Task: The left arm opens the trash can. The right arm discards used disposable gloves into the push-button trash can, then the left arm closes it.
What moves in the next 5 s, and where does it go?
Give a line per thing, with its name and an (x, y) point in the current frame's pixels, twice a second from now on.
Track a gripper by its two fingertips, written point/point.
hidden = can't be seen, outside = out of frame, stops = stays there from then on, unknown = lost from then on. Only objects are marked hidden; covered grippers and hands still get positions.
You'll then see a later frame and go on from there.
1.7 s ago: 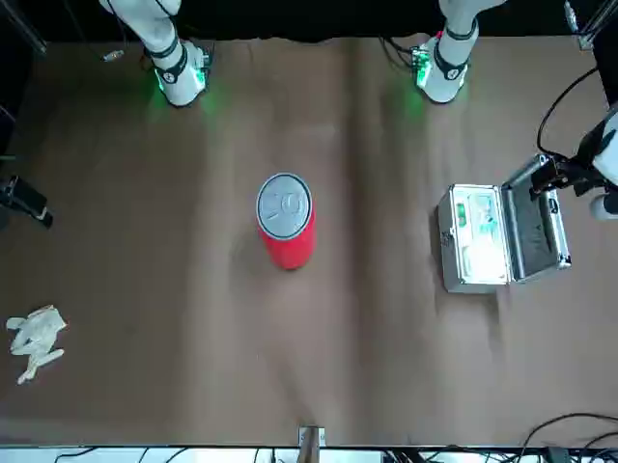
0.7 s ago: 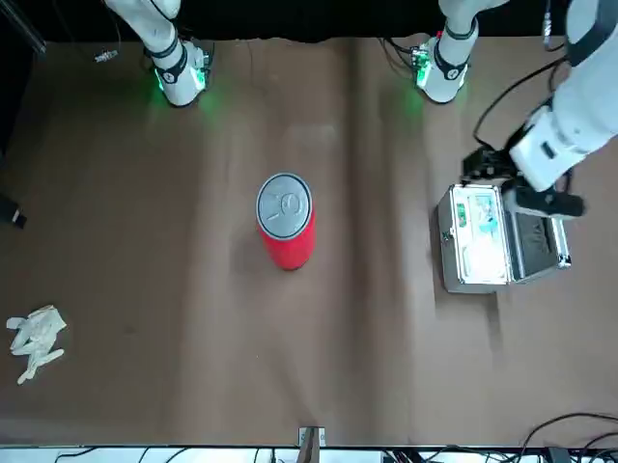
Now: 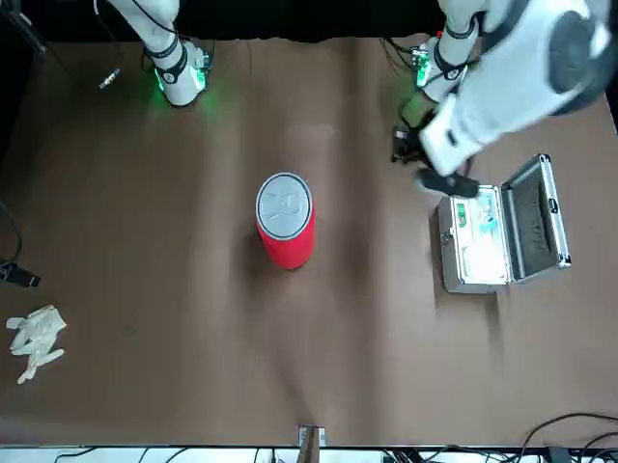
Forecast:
white disposable glove: (38, 339) (38, 339) (38, 339) (38, 339) (38, 339) (38, 339) (38, 339) (38, 339) (37, 340) (36, 339) (40, 325)
left gripper: (36, 287)/(39, 279) (33, 314)/(37, 307) (30, 329)/(34, 323) (26, 343)/(32, 338) (32, 348)/(38, 342) (39, 351)/(45, 345) (41, 349)/(46, 343) (43, 348)/(48, 342) (39, 344)/(43, 338) (35, 339)/(40, 334) (30, 329)/(34, 324)
right gripper: (394, 163)/(392, 157) (342, 150)/(338, 145) (306, 172)/(302, 168) (272, 197)/(268, 192) (265, 202)/(261, 197) stops

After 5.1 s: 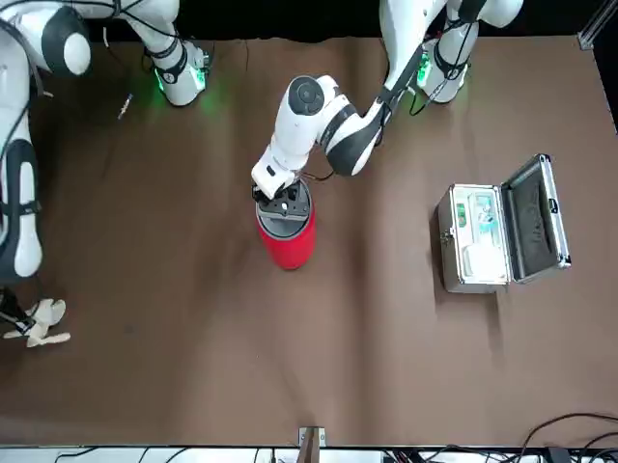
white disposable glove: (41, 323) (48, 315) (79, 300) (125, 275) (168, 257) (200, 241) (228, 226) (249, 211) (259, 206) (263, 204) (266, 205)
left gripper: (29, 327)/(33, 322) (33, 320)/(37, 314) (65, 305)/(68, 299) (115, 275)/(116, 268) (159, 253)/(159, 245) (193, 237)/(192, 230) (223, 223)/(221, 216) (247, 210)/(244, 203) (258, 205)/(255, 198) (263, 203)/(260, 197) (268, 206)/(265, 200)
right gripper: (262, 205)/(258, 200) (266, 197)/(262, 192) (281, 199)/(277, 194) (313, 192)/(309, 187) (359, 189)/(355, 184) (419, 185)/(416, 179) (472, 180)/(469, 174) (496, 173)/(494, 166) (511, 178)/(509, 171) (522, 189)/(520, 181) (525, 197)/(523, 189)

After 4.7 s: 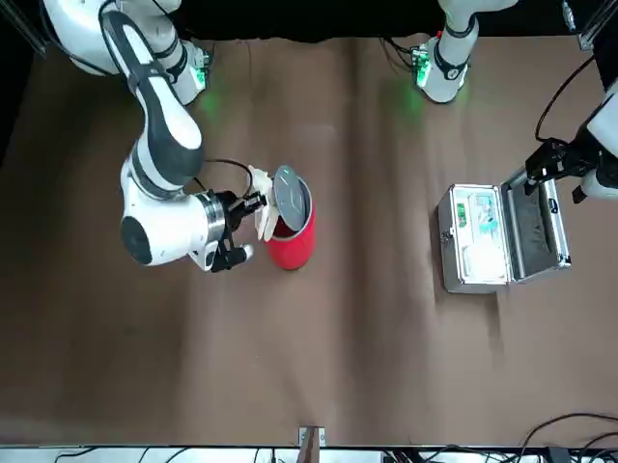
white disposable glove: (265, 204) (268, 207) (271, 211) (272, 214) hidden hidden hidden hidden hidden hidden hidden
left gripper: (266, 203)/(263, 197) (271, 209)/(268, 203) (275, 215)/(272, 209) (276, 220)/(274, 214) (275, 225)/(272, 217) (276, 226)/(272, 216) (277, 223)/(273, 213) (272, 216)/(268, 207) (238, 220)/(235, 212) (182, 235)/(180, 227) (127, 250)/(126, 243)
right gripper: (527, 194)/(525, 186) (523, 200)/(521, 192) (518, 206)/(516, 199) (510, 214)/(508, 206) (507, 215)/(505, 207) (505, 215)/(503, 207) (504, 215)/(502, 207) (498, 214)/(496, 206) (467, 207)/(465, 200) (418, 197)/(415, 190) (369, 186)/(366, 180)

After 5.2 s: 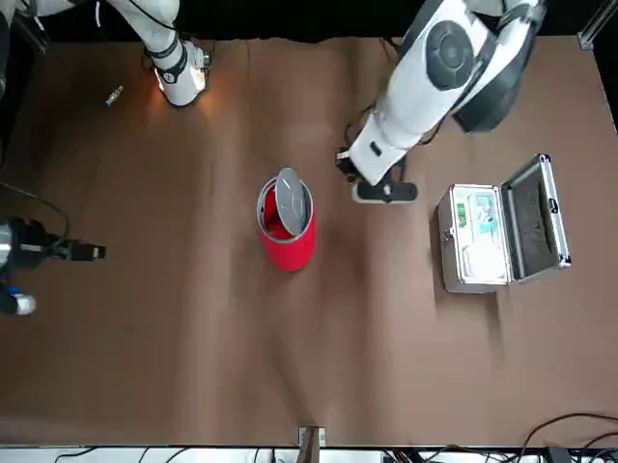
left gripper: (104, 256)/(104, 249) (76, 242)/(78, 234) (48, 228)/(51, 220) (50, 211)/(54, 202) (57, 192)/(61, 183) (62, 187)/(66, 178) (66, 187)/(70, 178) (70, 186)/(74, 178) (72, 189)/(76, 180) stops
right gripper: (350, 181)/(346, 176) (317, 192)/(314, 187) (285, 203)/(281, 198) (281, 205)/(277, 200) (281, 205)/(277, 200) (278, 203)/(274, 198) (273, 201)/(270, 196) (269, 199)/(265, 194) stops

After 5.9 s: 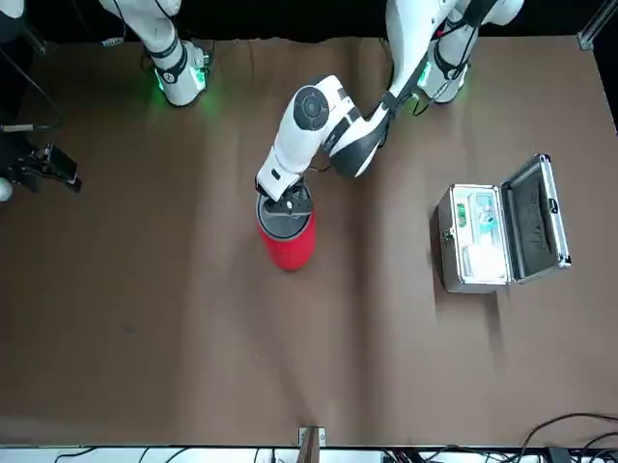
left gripper: (77, 192)/(81, 183) (77, 191)/(81, 183) (77, 191)/(81, 182) (77, 191)/(81, 182) (77, 191)/(81, 182) (77, 191)/(81, 182) (77, 191)/(81, 182) (72, 191)/(76, 182) (65, 188)/(69, 179) stops
right gripper: (266, 201)/(262, 196) (266, 201)/(262, 196) (266, 201)/(262, 196) (266, 201)/(262, 196) (266, 201)/(262, 196) (267, 200)/(263, 195) (267, 197)/(263, 192) (298, 209)/(294, 204) (382, 233)/(378, 226) (460, 235)/(457, 228) (472, 231)/(469, 225)

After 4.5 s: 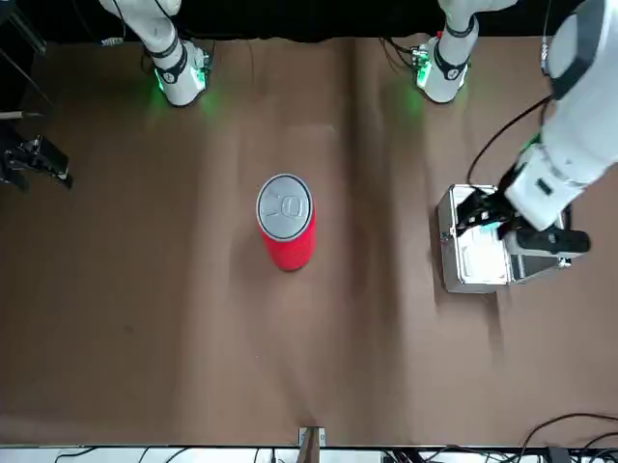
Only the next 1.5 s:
right gripper: (459, 235)/(456, 229) (471, 232)/(468, 225) (484, 228)/(481, 221) (492, 226)/(490, 219)

